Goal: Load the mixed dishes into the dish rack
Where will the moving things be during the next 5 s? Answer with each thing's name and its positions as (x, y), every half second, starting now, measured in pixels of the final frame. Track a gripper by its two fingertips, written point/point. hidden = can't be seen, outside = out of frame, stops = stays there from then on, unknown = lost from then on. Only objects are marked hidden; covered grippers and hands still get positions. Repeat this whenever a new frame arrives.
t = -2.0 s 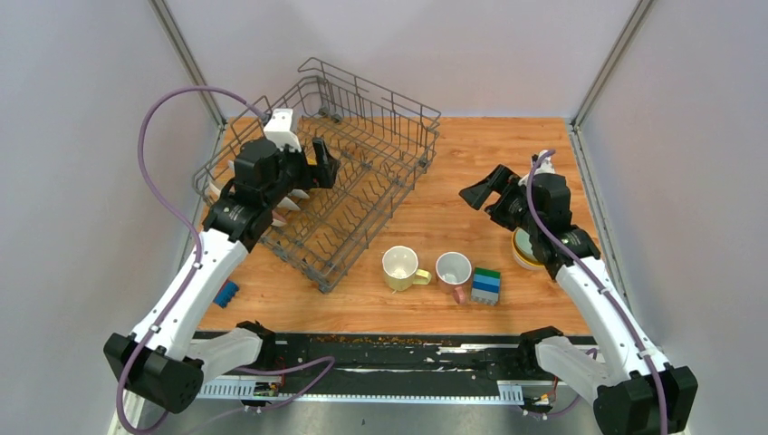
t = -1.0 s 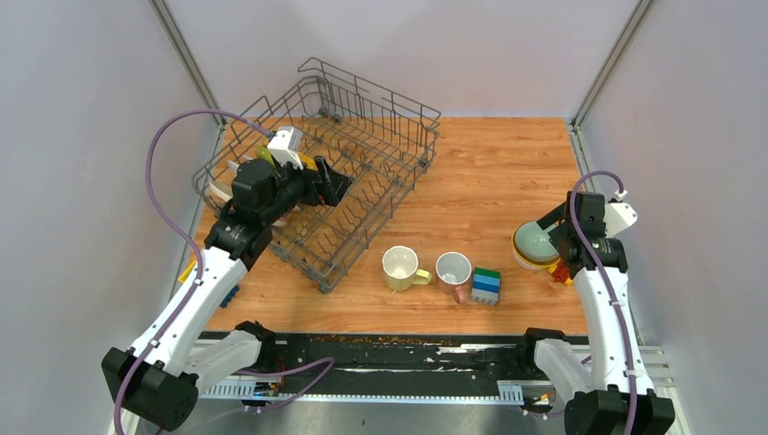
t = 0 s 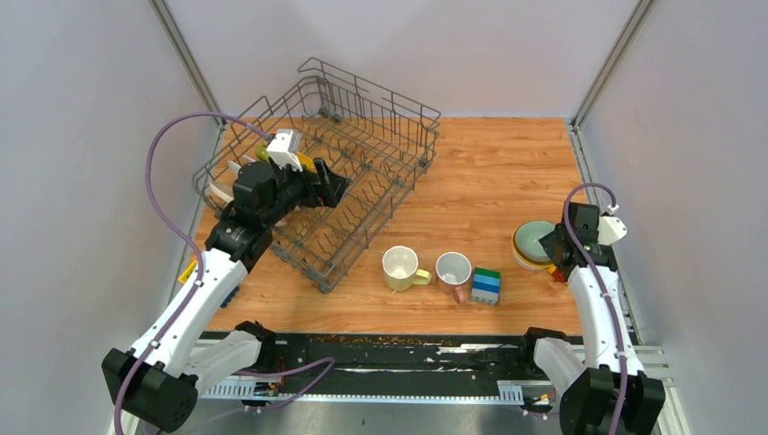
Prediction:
pale green bowl: (536, 242) (534, 239) (530, 237) (526, 228) (498, 208) (460, 211) (446, 210) (436, 207) (427, 204) (408, 204) (380, 197)
robot's left gripper: (320, 175)/(349, 179) (323, 177)/(351, 180) (325, 178)/(353, 182) (333, 180)/(360, 183) (359, 181)/(382, 185) (391, 181)/(416, 190) (404, 191)/(428, 201) (406, 199)/(421, 206) (411, 197)/(413, 198) (394, 199)/(395, 200) (368, 189)/(369, 190)
robot's right gripper: (549, 245)/(558, 257) (548, 250)/(553, 256) (548, 251)/(550, 253) (547, 242)/(549, 245) (516, 220)/(518, 222) (478, 220)/(480, 221) (467, 216)/(469, 217) (458, 214)/(460, 215) (449, 207)/(451, 208) (422, 210)/(432, 212) (394, 207)/(415, 209)

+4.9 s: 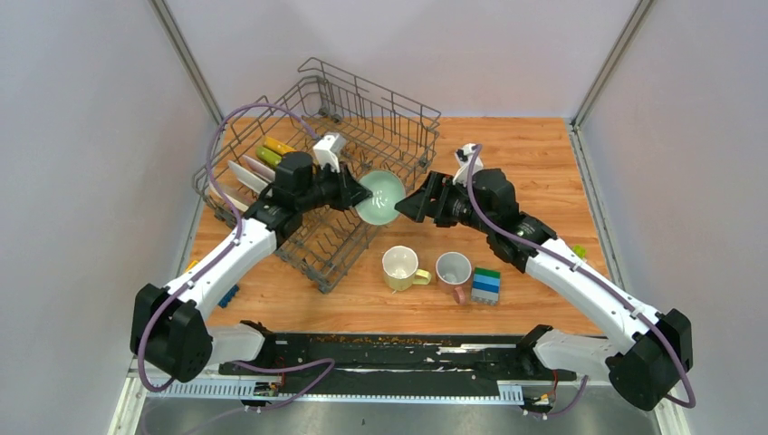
pale green bowl: (380, 197) (376, 194) (377, 191) (375, 189) (374, 187) (374, 187) (374, 187) (370, 165) (364, 136) (361, 124) (357, 126)
robot's left gripper: (370, 192)/(371, 193) (371, 186)/(372, 187) (373, 181)/(373, 182) (374, 182)/(375, 182) (372, 179)/(372, 179) (366, 181)/(370, 181) (354, 181)/(363, 182) (330, 170)/(352, 172) (300, 175)/(327, 175) (274, 191)/(305, 189) (272, 200)/(303, 197)
robot's right gripper: (396, 207)/(418, 209) (386, 203)/(400, 198) (386, 201)/(396, 194) (383, 201)/(393, 194) (379, 195)/(389, 191) (377, 193)/(390, 192) (372, 189)/(389, 191) (367, 169)/(386, 171) (356, 140)/(378, 137) (353, 132)/(374, 122) (355, 135)/(374, 119)

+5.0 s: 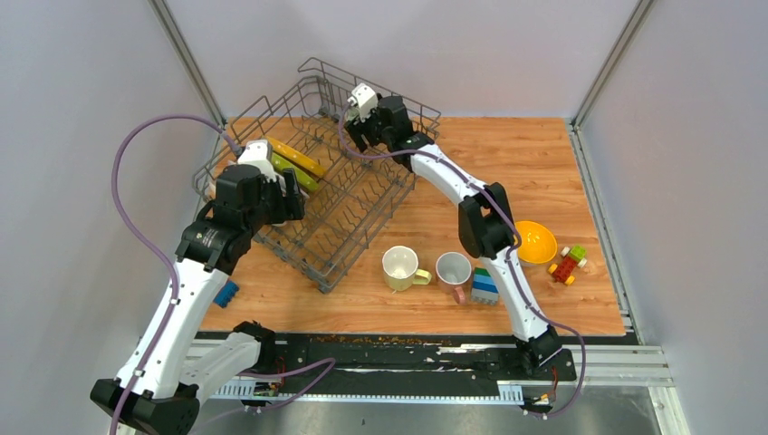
gray wire dish rack: (323, 172) (323, 172) (323, 172) (323, 172) (323, 172) (323, 172) (323, 172) (323, 172) (332, 180) stops
robot's left gripper: (272, 200)/(303, 198) (272, 202)/(303, 200) (272, 203)/(303, 200) (272, 203)/(302, 201) (272, 203)/(303, 201) (272, 204)/(303, 202) (302, 201)/(330, 204) (317, 199)/(342, 203) (306, 194)/(333, 198) (296, 191)/(325, 195) (293, 192)/(323, 194)
robot's right gripper: (355, 135)/(373, 118) (348, 137)/(361, 115) (349, 138)/(360, 115) (354, 133)/(366, 111) (350, 139)/(363, 112) (347, 133)/(362, 113) (353, 120)/(367, 113) (391, 143)/(409, 137) (406, 163)/(426, 155) (394, 150)/(410, 144) (369, 139)/(383, 133)

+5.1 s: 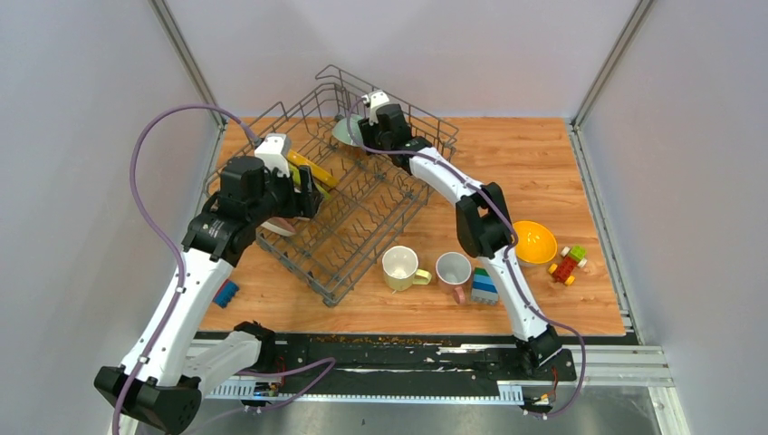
orange bowl: (532, 243) (532, 243) (532, 243) (532, 243) (532, 243) (532, 243) (531, 243) (529, 242) (528, 238) (517, 225) (484, 194)
robot's left gripper: (292, 192)/(322, 195) (291, 193)/(321, 195) (297, 189)/(329, 193) (312, 184)/(343, 190) (315, 179)/(345, 186) (317, 177)/(347, 184) (317, 177)/(347, 184) (317, 176)/(348, 184) (318, 177)/(348, 184) (320, 176)/(350, 184) (348, 180)/(378, 189)
robot's right gripper: (370, 141)/(382, 137) (364, 142)/(380, 134) (383, 112)/(414, 99) (499, 172)/(531, 186) (536, 225)/(558, 253) (543, 251)/(554, 267) (542, 255)/(549, 267) (542, 258)/(546, 263) (544, 257)/(545, 258) (545, 246)/(547, 248) (517, 202)/(518, 203)

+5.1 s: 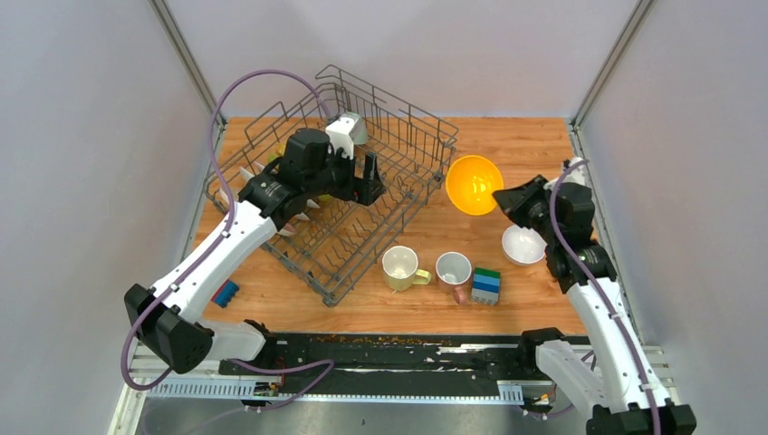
orange bowl: (474, 185) (428, 187) (414, 191) (408, 191) (401, 199) (372, 180) (374, 175) (377, 170) stops
robot's left gripper: (356, 179)/(385, 189) (379, 178)/(406, 192) (380, 186)/(399, 194) (385, 188)/(390, 190) (383, 192)/(383, 192) (354, 177)/(354, 177) (365, 163)/(365, 163) (372, 167)/(372, 167) stops
robot's right gripper: (495, 194)/(496, 195) (450, 188)/(451, 188) (438, 187)/(440, 187) (431, 186)/(433, 186) (416, 189)/(431, 186) (402, 184)/(420, 185) (398, 181)/(407, 178) (396, 175)/(400, 171) (393, 175)/(397, 170) (385, 177)/(391, 171) (386, 181)/(391, 176)

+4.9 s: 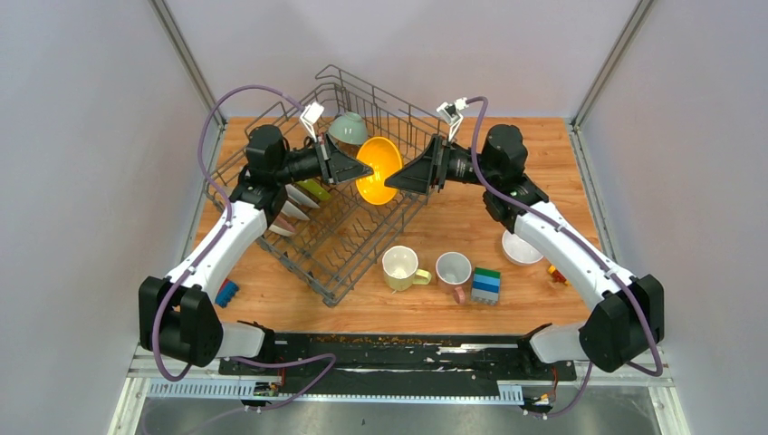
orange bowl: (379, 171) (378, 171) (378, 171) (377, 172) (377, 173) (378, 174) (379, 175) (380, 169) (383, 154) (387, 141) (389, 139)
robot's left gripper: (371, 169)/(371, 169) (371, 170)/(371, 170) (371, 169)/(371, 169) (369, 172)/(369, 172) (368, 174)/(369, 174) (364, 174)/(368, 174) (357, 178)/(366, 177) (343, 177)/(359, 176) (309, 165)/(334, 164) (297, 167)/(324, 166) (291, 169)/(319, 169)
robot's right gripper: (385, 180)/(391, 175) (388, 181)/(393, 177) (390, 179)/(394, 176) (390, 180)/(395, 177) (389, 180)/(395, 178) (388, 180)/(395, 179) (388, 180)/(397, 179) (389, 177)/(400, 176) (381, 163)/(398, 160) (379, 148)/(399, 140) (381, 150)/(399, 138)

